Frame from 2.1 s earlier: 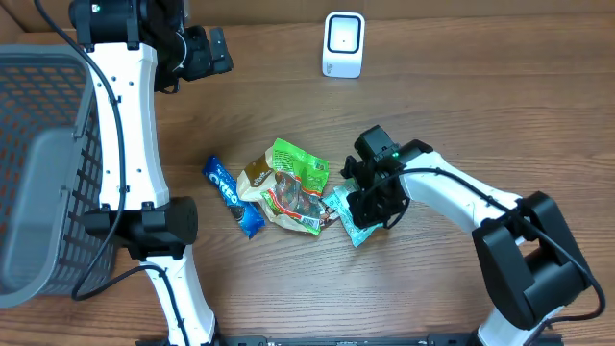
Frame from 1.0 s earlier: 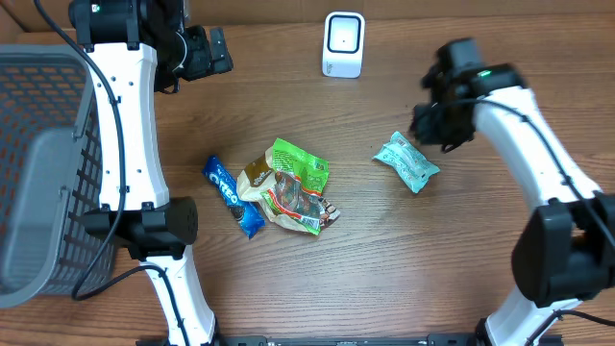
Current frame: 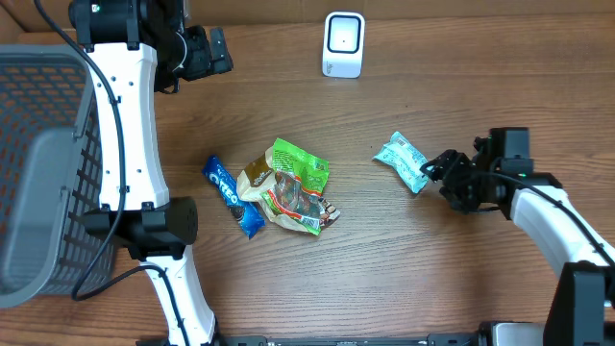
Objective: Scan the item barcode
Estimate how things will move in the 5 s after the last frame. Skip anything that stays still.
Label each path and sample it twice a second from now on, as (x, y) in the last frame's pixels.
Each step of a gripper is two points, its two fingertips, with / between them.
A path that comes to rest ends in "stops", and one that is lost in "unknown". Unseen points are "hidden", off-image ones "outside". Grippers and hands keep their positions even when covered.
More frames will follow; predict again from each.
light teal wipes packet: (406, 161) (405, 161) (397, 157) (396, 157) (391, 154) (384, 154) (380, 156) (379, 114) (391, 82) (392, 60) (379, 42)
robot's right gripper: (421, 172)/(441, 191) (409, 167)/(427, 182) (411, 164)/(425, 169) (416, 158)/(440, 163) (395, 157)/(415, 171) (402, 161)/(404, 161) (398, 152)/(398, 152) (401, 108)/(401, 108) (409, 87)/(409, 87) (408, 41)/(408, 41) (395, 18)/(395, 18)

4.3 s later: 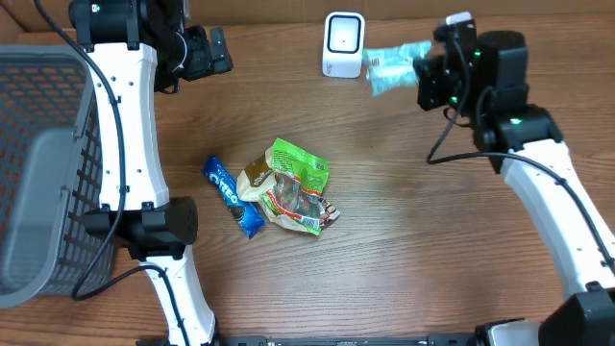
light teal wipes packet: (397, 67) (384, 49) (371, 31) (358, 13) (357, 22) (361, 21) (358, 23) (350, 32) (340, 98) (449, 144) (452, 155)
robot's right gripper: (416, 63)/(416, 63) (401, 19)/(402, 19) (387, 20)/(387, 19) (366, 18)/(367, 18) (363, 24)/(363, 24) (364, 23)/(364, 23) (358, 25)/(358, 25) (347, 36)/(347, 35) (368, 94)/(368, 94) (472, 142)/(472, 142) (462, 162)/(488, 176)

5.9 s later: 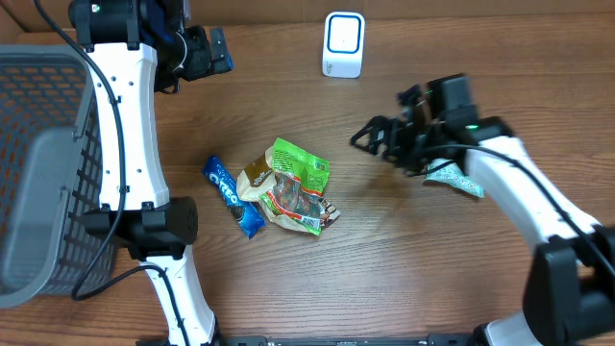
green snack bag: (296, 185) (296, 185) (296, 185) (315, 183) (343, 175) (364, 169) (378, 166) (381, 164) (385, 164) (392, 165) (392, 165)
beige and brown snack pouch: (285, 192) (285, 192) (285, 192) (292, 190) (299, 192) (303, 193) stops
robot's right gripper: (354, 146)/(384, 156) (319, 165)/(348, 174) (318, 177)/(321, 178) (333, 170)/(333, 170) (359, 171)/(359, 171) (391, 161)/(391, 161) (385, 147)/(401, 149) (373, 154)/(379, 154) (367, 175)/(371, 175) (355, 142)/(393, 135) (390, 129)/(422, 107)

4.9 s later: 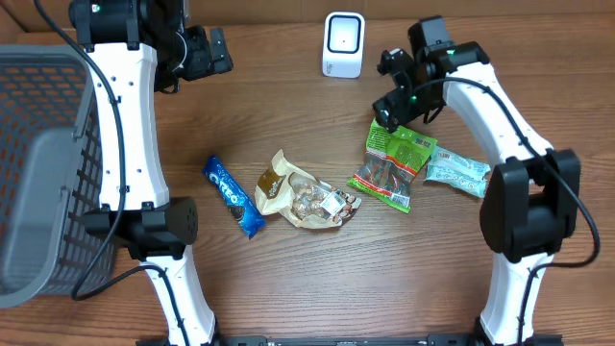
light teal wipes packet: (457, 172) (457, 172) (457, 172) (459, 173) (466, 173) (477, 168) (482, 171) (486, 174) stops
green snack bag: (392, 165) (388, 167) (381, 169) (390, 164) (410, 163) (408, 164) (398, 169) (389, 174) (385, 142) (383, 102) (382, 63)
robot's right gripper: (384, 126)/(416, 103) (394, 157)/(422, 144) (399, 160)/(399, 160) (431, 162)/(431, 162) (423, 167)/(449, 175) (415, 152)/(451, 154) (397, 166)/(422, 168) (393, 175)/(393, 175) (389, 138)/(390, 138) (374, 94)/(374, 94) (387, 56)/(387, 56)

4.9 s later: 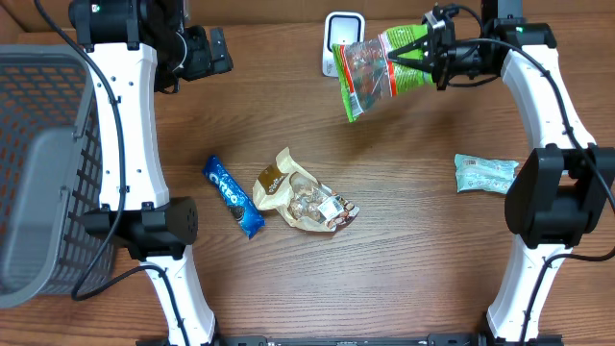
green snack bag: (381, 69) (382, 40) hidden hidden hidden (354, 26) (352, 18) hidden hidden (389, 69) (492, 131)
robot's right gripper: (388, 61)/(388, 61) (374, 43)/(374, 43) outside (356, 4)/(356, 4) (353, 8)/(354, 8) (344, 11)/(344, 11) (340, 2)/(340, 1) (337, 3)/(337, 3) (335, 47)/(335, 47) (456, 66)/(456, 66) (517, 122)/(518, 122)

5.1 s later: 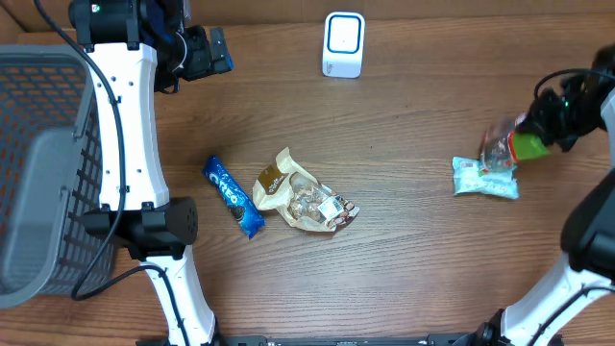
beige and brown snack pouch: (303, 195) (303, 195) (303, 195) (303, 195) (303, 194) (303, 194) (310, 187) (327, 168) (344, 149) (357, 130) (356, 129)
robot's right gripper: (516, 132)/(520, 135) (515, 118)/(538, 140) (487, 86)/(517, 104) (366, 119)/(397, 111) (303, 177)/(324, 151) (294, 187)/(315, 159) (282, 194)/(301, 189) (306, 230)/(316, 227) (377, 162)/(388, 158) (338, 133)/(378, 141) (339, 144)/(369, 162)

